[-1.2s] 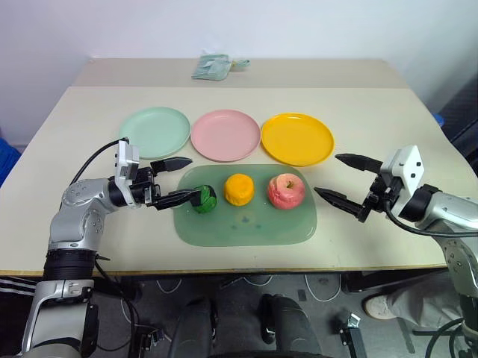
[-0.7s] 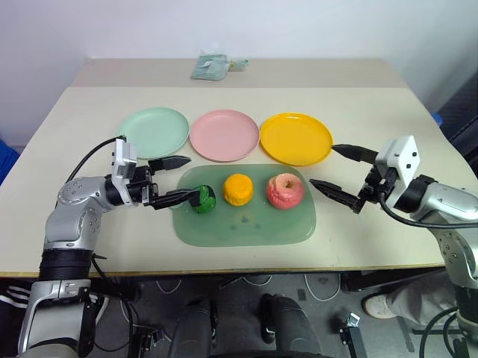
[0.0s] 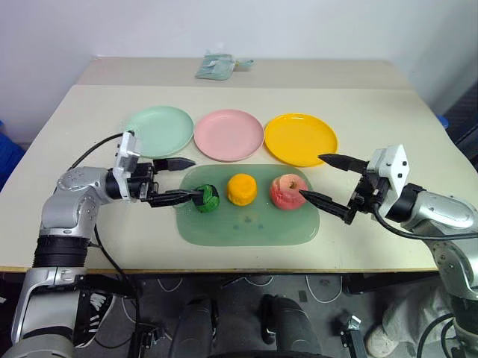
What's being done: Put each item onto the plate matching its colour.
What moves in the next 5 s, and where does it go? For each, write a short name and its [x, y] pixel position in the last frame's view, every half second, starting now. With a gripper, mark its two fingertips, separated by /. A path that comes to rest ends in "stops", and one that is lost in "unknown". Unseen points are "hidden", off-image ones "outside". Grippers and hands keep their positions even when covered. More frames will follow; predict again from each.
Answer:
green toy vegetable: [207, 198] [207, 199] [192, 171] [155, 131] [143, 139] [142, 143] stops
yellow-orange toy fruit: [243, 189] [243, 189] [243, 189] [243, 189] [243, 189] [241, 189] [238, 189] [238, 189] [244, 171] [254, 140] [265, 110]
left gripper: [196, 163]/[204, 193] [207, 182]/[215, 208] [197, 162]/[210, 179] [151, 122]/[174, 130] [137, 121]/[163, 125] [151, 125]/[172, 136] [173, 136]/[183, 158] [172, 147]/[179, 175] [169, 150]/[176, 179] [171, 145]/[178, 173] [172, 140]/[181, 167]
right gripper: [317, 156]/[298, 190] [300, 171]/[287, 214] [302, 165]/[288, 208] [299, 138]/[277, 175] [295, 125]/[269, 158] [295, 136]/[270, 167] [291, 154]/[270, 182] [261, 153]/[242, 183] [249, 141]/[232, 169] [259, 120]/[243, 143] [270, 100]/[254, 116]

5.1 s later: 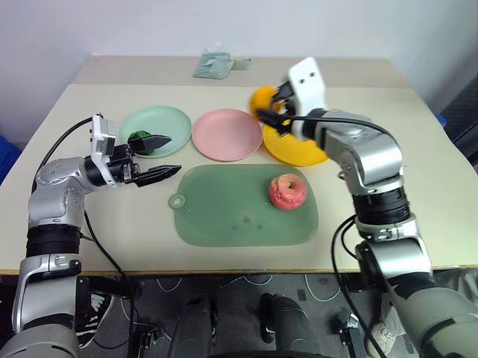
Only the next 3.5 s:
yellow-orange toy fruit: [267, 104] [282, 133] [281, 140] [284, 140] [283, 140] [282, 140] [285, 141] [288, 142]
pink apple: [288, 192] [281, 190] [283, 190] [286, 190] [270, 174] [243, 149] [236, 140] [239, 141]
left gripper: [172, 139]/[181, 166] [175, 136]/[188, 161] [179, 147]/[187, 174] [182, 160]/[186, 191] [178, 155]/[185, 183] [170, 143]/[185, 166] [168, 140]/[183, 163] [172, 145]/[184, 173]
right gripper: [272, 95]/[256, 111] [300, 102]/[283, 120] [297, 131]/[281, 152] [291, 163]/[276, 190] [273, 157]/[260, 179] [246, 134]/[232, 152] [266, 105]/[246, 131] [297, 155]/[282, 192]

